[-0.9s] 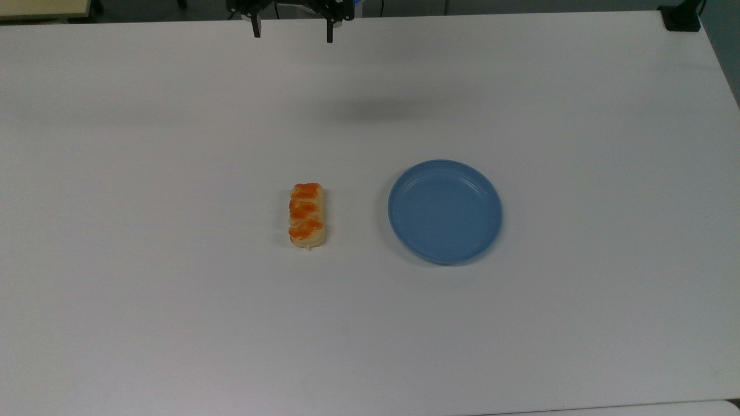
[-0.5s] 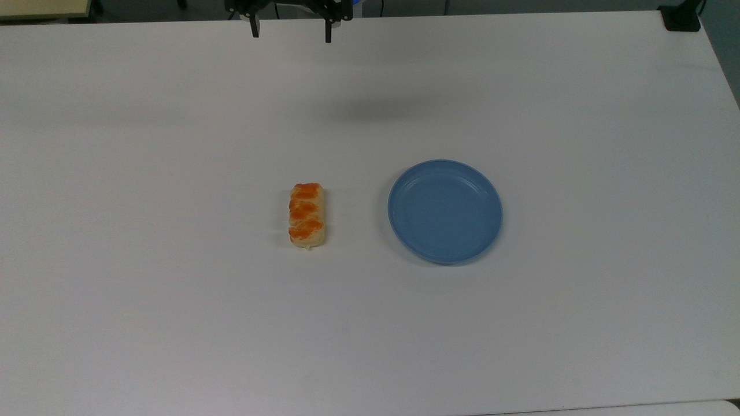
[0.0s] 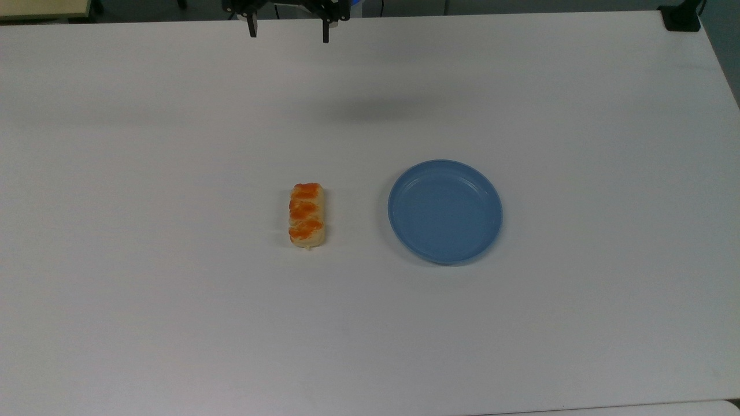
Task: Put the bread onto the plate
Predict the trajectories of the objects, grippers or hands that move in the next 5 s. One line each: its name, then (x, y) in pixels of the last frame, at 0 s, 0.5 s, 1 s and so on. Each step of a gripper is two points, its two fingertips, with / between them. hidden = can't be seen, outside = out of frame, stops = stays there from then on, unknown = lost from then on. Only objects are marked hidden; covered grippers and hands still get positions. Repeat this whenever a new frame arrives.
golden bread loaf: (306, 215) (306, 215) (306, 215) (306, 215) (306, 215) (304, 215) (305, 217) (384, 195) (435, 202) (442, 214) (442, 216)
gripper: (258, 31)/(324, 37) (256, 38)/(322, 39) (250, 108)/(311, 110) (260, 178)/(314, 181) (276, 208)/(326, 213) (284, 211)/(328, 216) (296, 215)/(313, 217) (367, 195)/(388, 195) (432, 204)/(455, 204) (426, 216)/(459, 216) (418, 200)/(473, 201)

